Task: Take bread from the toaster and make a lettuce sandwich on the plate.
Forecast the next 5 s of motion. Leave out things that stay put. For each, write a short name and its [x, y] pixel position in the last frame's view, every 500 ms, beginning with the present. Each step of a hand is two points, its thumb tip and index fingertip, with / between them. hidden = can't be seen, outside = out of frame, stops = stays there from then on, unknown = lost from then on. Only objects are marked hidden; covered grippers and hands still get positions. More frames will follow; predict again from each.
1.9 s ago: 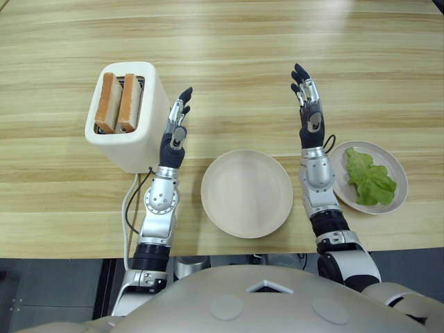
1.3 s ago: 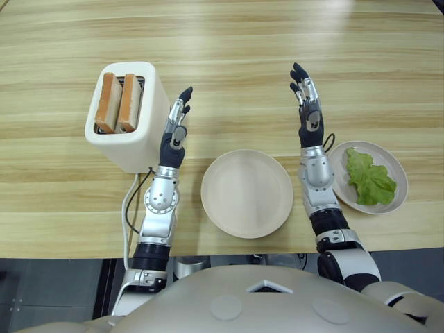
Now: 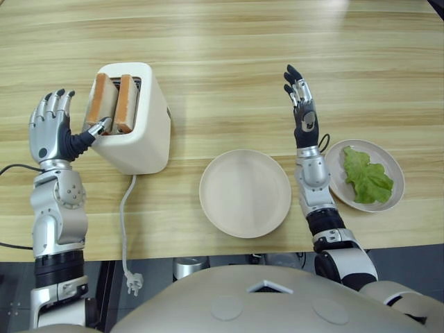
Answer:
slice of bread: [105, 104] [105, 103] [105, 73] [105, 42] [150, 83] [205, 141] [249, 189] [249, 194] stops
green lettuce leaf: [368, 177] [368, 177] [368, 177] [368, 177] [369, 177] [370, 178] [370, 178] [367, 175] [370, 169] [377, 160] [360, 127]
glossy grey-beige plate: [366, 177] [366, 177] [366, 177] [366, 177] [366, 177] [366, 177] [366, 176] [363, 173] [364, 169] [366, 165] [361, 163]
left robot hand: [110, 119]/[74, 92] [110, 119]/[89, 101] [103, 85]/[80, 65] [95, 51]/[71, 28] [138, 85]/[121, 65] [194, 136]/[186, 121] [237, 177]/[236, 164] [229, 173]/[229, 155] [225, 170]/[224, 148] [226, 169]/[225, 146] [213, 153]/[212, 128]
right robot hand: [309, 117]/[289, 65] [309, 118]/[288, 66] [305, 118]/[286, 65] [302, 119]/[283, 65] [305, 120]/[292, 61] [310, 122]/[303, 57] [318, 131]/[318, 65] [338, 173]/[348, 122] [360, 192]/[372, 160] [374, 179]/[378, 164] [366, 148]/[369, 133]

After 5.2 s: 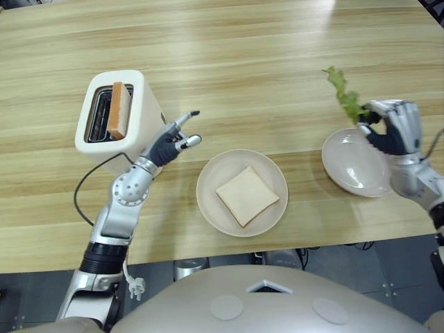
slice of bread: [123, 112] [123, 107] [123, 107] [123, 107] [123, 107] [123, 107] [123, 107] [126, 90] [131, 68] [155, 70] [237, 153]
green lettuce leaf: [346, 96] [259, 160] [231, 190] [238, 190] [244, 191] [245, 193] stops
left robot hand: [201, 139]/[199, 112] [142, 103]/[135, 46] [108, 102]/[100, 58] [107, 106]/[97, 65] [110, 111]/[96, 72] [120, 117]/[98, 81] [130, 124]/[100, 89] [126, 101]/[98, 71] [119, 71]/[96, 47] [134, 65]/[117, 47] [216, 143]/[209, 133]
right robot hand: [359, 123]/[363, 107] [268, 149]/[261, 137] [243, 173]/[237, 166] [255, 175]/[246, 166] [263, 175]/[251, 159] [265, 174]/[251, 139] [268, 172]/[251, 119] [268, 172]/[252, 115] [268, 173]/[252, 115] [272, 177]/[257, 115] [287, 201]/[268, 129]

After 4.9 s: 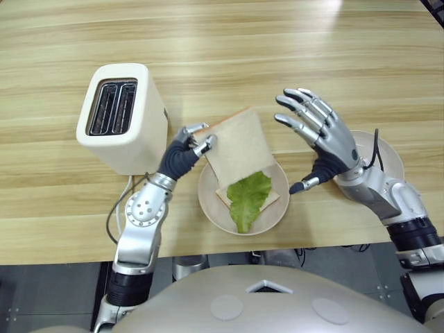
slice of bread: [249, 197] [249, 197] [249, 197] [247, 197] [244, 196] [243, 196] [243, 196] [243, 196] [245, 194] [243, 169] [240, 132]
slice of bread: [236, 147] [242, 178] [246, 187] [245, 190] [245, 193] [245, 192] [246, 189] [248, 188] [247, 187] [246, 163] [242, 125]
green lettuce leaf: [248, 195] [248, 195] [248, 195] [246, 196] [245, 197] [244, 196] [244, 194] [245, 194] [245, 191] [241, 167] [239, 130]
large beige plate: [243, 192] [243, 192] [243, 192] [242, 193] [240, 194] [239, 194] [239, 194] [242, 194] [241, 193] [241, 166] [238, 128]
glossy grey-beige plate: [363, 164] [363, 164] [363, 164] [363, 165] [363, 167] [363, 168] [365, 169] [368, 171] [365, 169] stops
left robot hand: [214, 137]/[207, 126] [224, 168]/[216, 162] [230, 178]/[223, 172] [207, 155]/[201, 143] [183, 133]/[179, 114] [181, 130]/[180, 113] [191, 139]/[195, 131] [205, 252]/[212, 248] [201, 246]/[207, 239] [216, 211]/[221, 205] [208, 160]/[211, 154]
right robot hand: [290, 191]/[275, 117] [275, 237]/[239, 181] [273, 246]/[234, 195] [273, 247]/[237, 200] [273, 247]/[240, 205] [277, 221]/[253, 189] [284, 178]/[272, 161] [305, 221]/[300, 219] [299, 230]/[291, 226] [275, 212]/[268, 207] [256, 173]/[250, 168]

